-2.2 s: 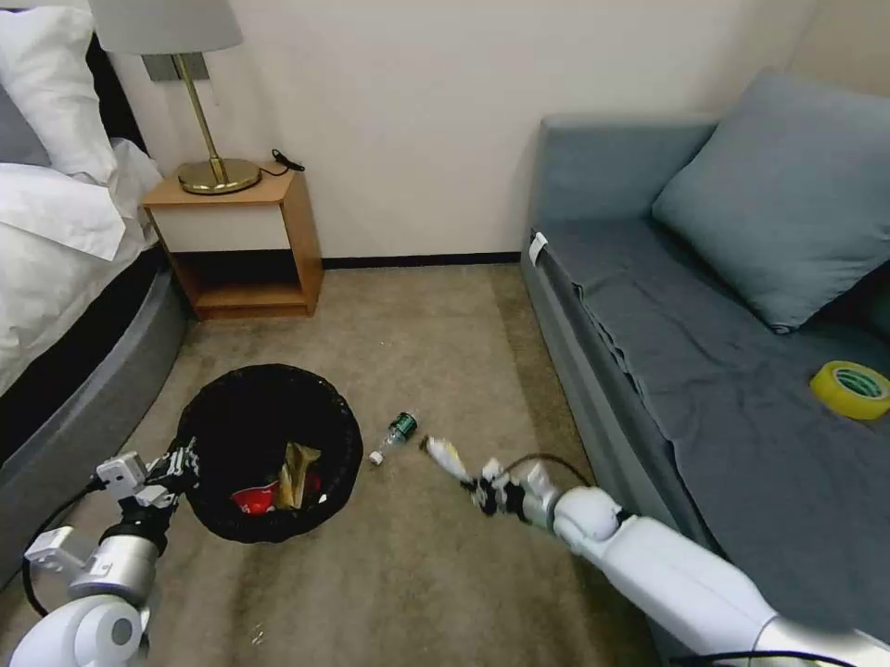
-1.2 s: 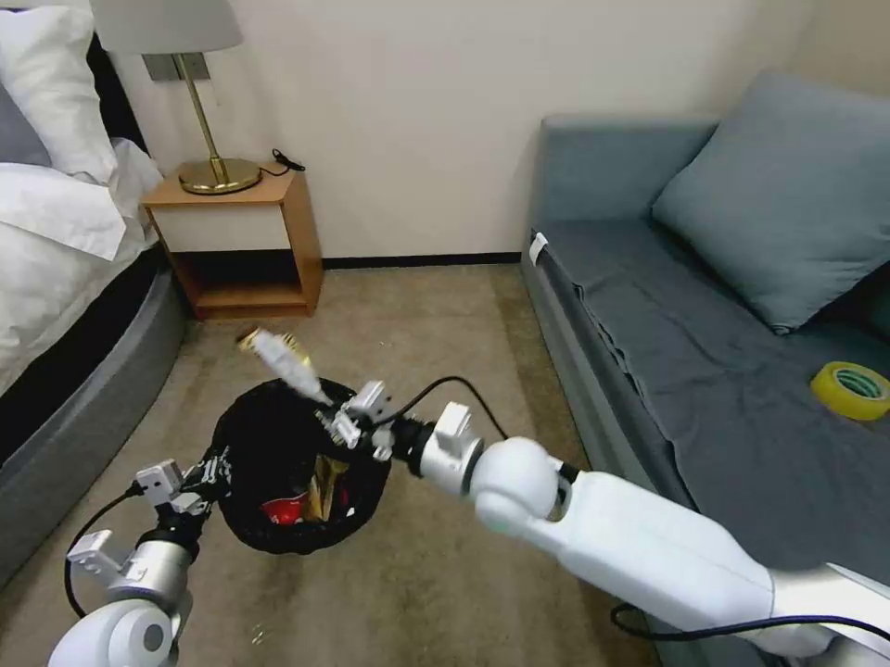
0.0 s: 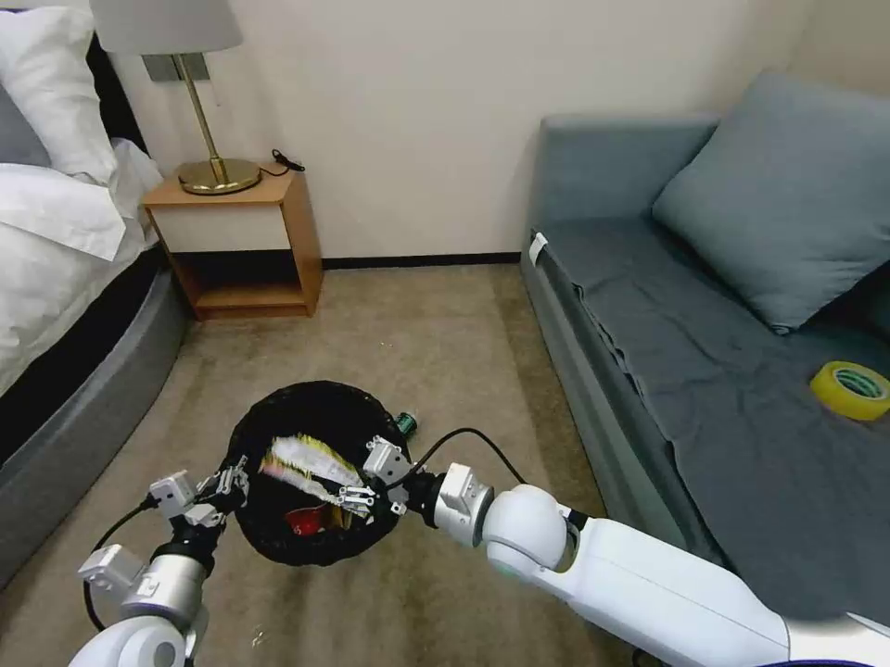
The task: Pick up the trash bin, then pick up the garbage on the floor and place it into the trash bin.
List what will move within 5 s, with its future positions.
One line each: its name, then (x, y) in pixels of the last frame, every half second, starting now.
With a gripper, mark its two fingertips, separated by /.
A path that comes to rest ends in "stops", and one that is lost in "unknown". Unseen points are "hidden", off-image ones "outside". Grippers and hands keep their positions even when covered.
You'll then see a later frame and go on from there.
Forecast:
trash bin with black liner: (317, 472) (303, 468) (291, 458) (279, 448) (270, 443) (254, 441) (240, 440) (229, 438) (221, 436) (218, 435) (214, 434)
silver and yellow snack wrapper: (310, 468) (310, 493) (299, 484) (287, 474) (278, 470) (265, 469) (254, 469) (243, 467) (235, 465) stops
plastic bottle with green label: (395, 436) (395, 436) (395, 436) (395, 436) (395, 436) (395, 436) (395, 442) (395, 447) (394, 456) (393, 472) (392, 488)
robot's left gripper: (244, 449)/(247, 448) (228, 444)/(232, 442) (206, 429)/(209, 428) (201, 423)/(204, 422) (189, 421)/(192, 419) (172, 422)/(176, 420) (156, 426)/(159, 424) (149, 424)/(153, 422) (135, 422)/(139, 420) stops
robot's right gripper: (345, 441)/(320, 479) (420, 364)/(371, 411) (518, 377)/(453, 404) (555, 415)/(488, 440) (551, 425)/(485, 451) (543, 430)/(477, 459) (533, 435)/(468, 467) (525, 440)/(461, 474) (520, 441)/(457, 475) stops

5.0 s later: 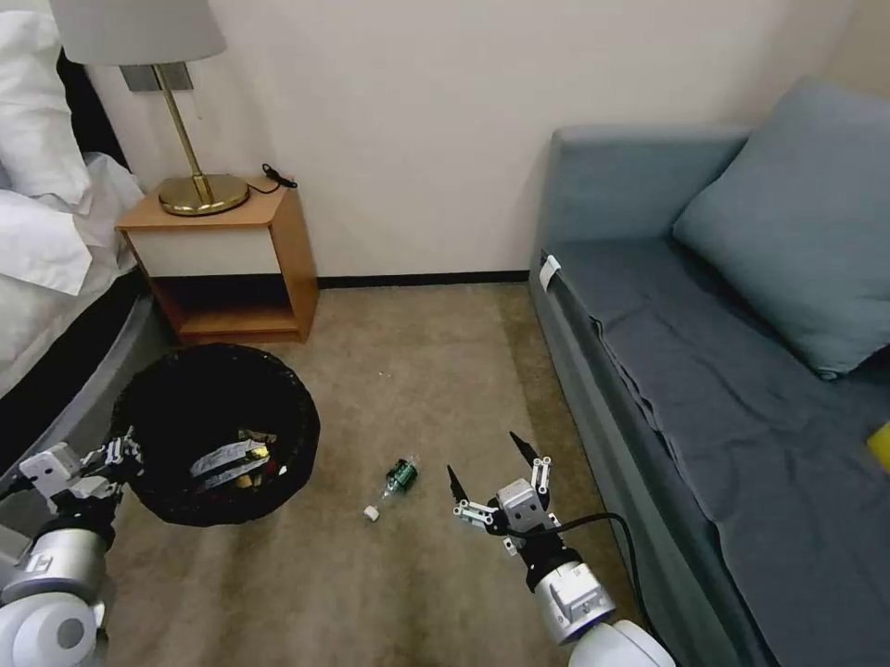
trash bin with black liner: (214, 434) (218, 438) (254, 427) (248, 416) (244, 407) (245, 403) (245, 402) (244, 402) (242, 405) (245, 405) (250, 415)
silver and yellow snack wrapper: (229, 463) (232, 465) (259, 453) (255, 441) (255, 431) (254, 425) (253, 424) (253, 424) (253, 426) (256, 425) (261, 437)
plastic bottle with green label: (392, 488) (389, 517) (389, 524) (389, 524) (389, 524) (389, 524) (389, 524) (389, 524) (397, 524) (401, 524) (406, 494)
robot's left gripper: (130, 421)/(134, 419) (134, 422)/(138, 421) (169, 403)/(173, 402) (158, 396)/(162, 394) (155, 383)/(159, 381) (157, 387)/(161, 385) (153, 377)/(157, 375) (151, 379)/(155, 378) (155, 383)/(159, 381) (154, 381)/(158, 380) (169, 390)/(173, 389)
robot's right gripper: (515, 438)/(454, 471) (507, 437)/(446, 470) (464, 434)/(412, 462) (398, 478)/(346, 497) (416, 514)/(365, 517) (425, 527)/(376, 526) (423, 533)/(376, 531) (414, 528)/(367, 521) (433, 526)/(388, 521) (416, 524)/(392, 522) (399, 517)/(388, 517)

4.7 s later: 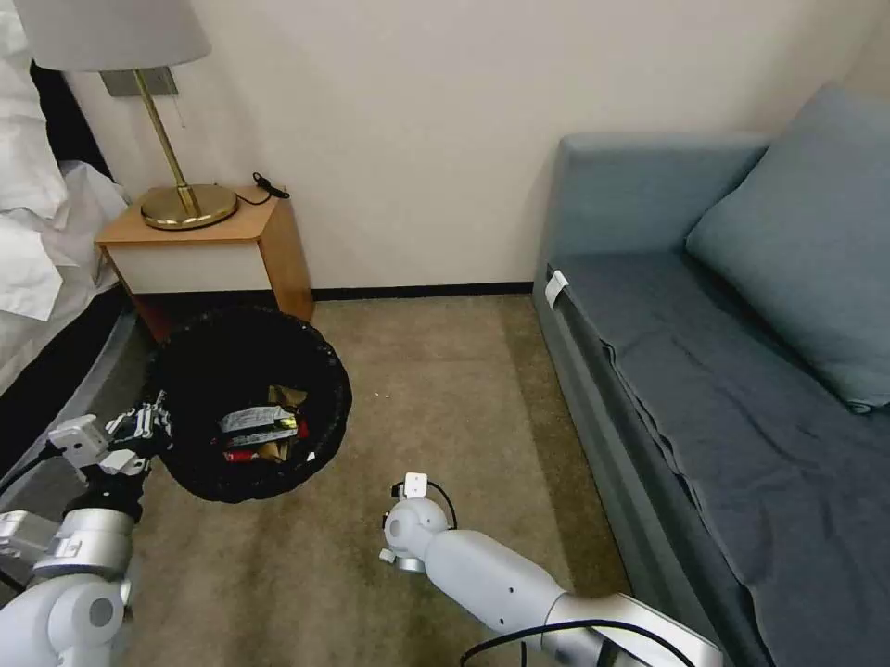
trash bin with black liner: (249, 404) (251, 421) (256, 437) (271, 448) (285, 459) (292, 461) (293, 468) (300, 475) (297, 491) (293, 502) (294, 502)
silver and yellow snack wrapper: (259, 425) (262, 445) (268, 462) (281, 474) (293, 485) (300, 488) (298, 495) (310, 475) (309, 481) (305, 494) (306, 496)
plastic bottle with green label: (402, 524) (408, 474) (403, 428) (354, 390) (305, 353) (296, 410) (296, 442) (323, 459) (329, 478) (325, 489) (327, 489)
robot's left gripper: (161, 382)/(165, 381) (170, 401)/(174, 400) (176, 421)/(180, 419) (193, 436)/(197, 435) (211, 441)/(214, 440) (222, 442)/(225, 441) (220, 453)/(223, 451) (225, 462)/(227, 460) (228, 489)/(231, 486) (220, 498)/(223, 496) (196, 479)/(225, 465)
robot's right gripper: (409, 523)/(394, 521) (392, 507)/(381, 506) (421, 407)/(409, 407) (380, 300)/(366, 302) (309, 339)/(294, 349) (302, 411)/(289, 422) (317, 415)/(282, 450) (350, 379)/(299, 426) (461, 368)/(401, 392) (513, 389)/(448, 406) (536, 405)/(468, 421)

